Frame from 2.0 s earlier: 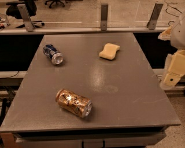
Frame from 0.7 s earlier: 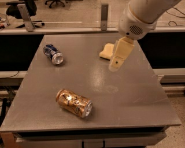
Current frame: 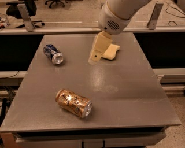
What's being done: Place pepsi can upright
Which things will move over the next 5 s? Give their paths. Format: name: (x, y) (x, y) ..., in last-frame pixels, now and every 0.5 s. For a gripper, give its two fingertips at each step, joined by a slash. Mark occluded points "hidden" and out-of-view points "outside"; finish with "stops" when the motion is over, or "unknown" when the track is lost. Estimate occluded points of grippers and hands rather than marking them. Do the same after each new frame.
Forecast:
blue pepsi can: (53, 54) (53, 54) (53, 54) (53, 54) (53, 54) (53, 54) (53, 54) (54, 54) (55, 51) (57, 47) (58, 42)
robot gripper: (92, 63)/(103, 26) (82, 62)/(95, 27) (68, 61)/(82, 29) (52, 60)/(67, 31) (37, 59)/(52, 33) (34, 60)/(53, 39) (36, 61)/(56, 44) (43, 60)/(55, 49) (46, 56)/(55, 47) (46, 50)/(56, 41) (45, 43)/(54, 35)

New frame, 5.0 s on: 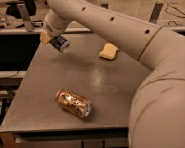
blue pepsi can: (58, 42) (61, 42) (65, 45) (69, 47) (72, 52) (75, 58) (79, 61) (79, 62) (78, 62) (70, 68) (60, 76)
robot gripper: (45, 43)/(54, 35) (47, 41)/(56, 33) (51, 43)/(59, 34) (54, 44)/(62, 34) (58, 49)/(65, 38) (62, 56)/(68, 44) (67, 59)/(71, 47) (67, 61)/(71, 48) (66, 64)/(71, 49) (78, 79)/(88, 48) (85, 81)/(98, 48)

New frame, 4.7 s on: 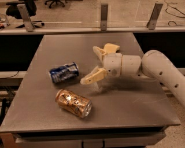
blue pepsi can: (64, 73) (58, 77) (57, 81) (57, 81) (53, 75) (54, 77) (54, 76) (54, 76) (54, 75) (54, 74) (58, 69)
robot gripper: (82, 82)/(94, 48) (87, 81)/(99, 47) (84, 74)/(96, 41) (75, 69)/(84, 36) (62, 70)/(66, 36) (55, 77)/(58, 43) (52, 84)/(53, 49) (49, 89)/(50, 56) (50, 88)/(50, 61) (51, 85)/(50, 66) (55, 78)/(55, 63)

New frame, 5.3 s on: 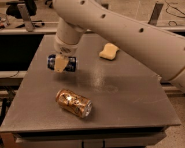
blue pepsi can: (62, 63) (73, 58) (85, 54) (94, 54) (102, 55) (105, 57) (107, 58) (108, 61) (108, 64) stops
robot gripper: (58, 71)/(60, 57) (67, 64)/(71, 51) (78, 58)/(83, 46) (88, 57)/(93, 46) (96, 57)/(101, 46) (100, 59)/(104, 47) (101, 60)/(106, 49) (102, 64)/(107, 52) (101, 69)/(106, 56) (106, 77)/(112, 53) (114, 78)/(126, 50)

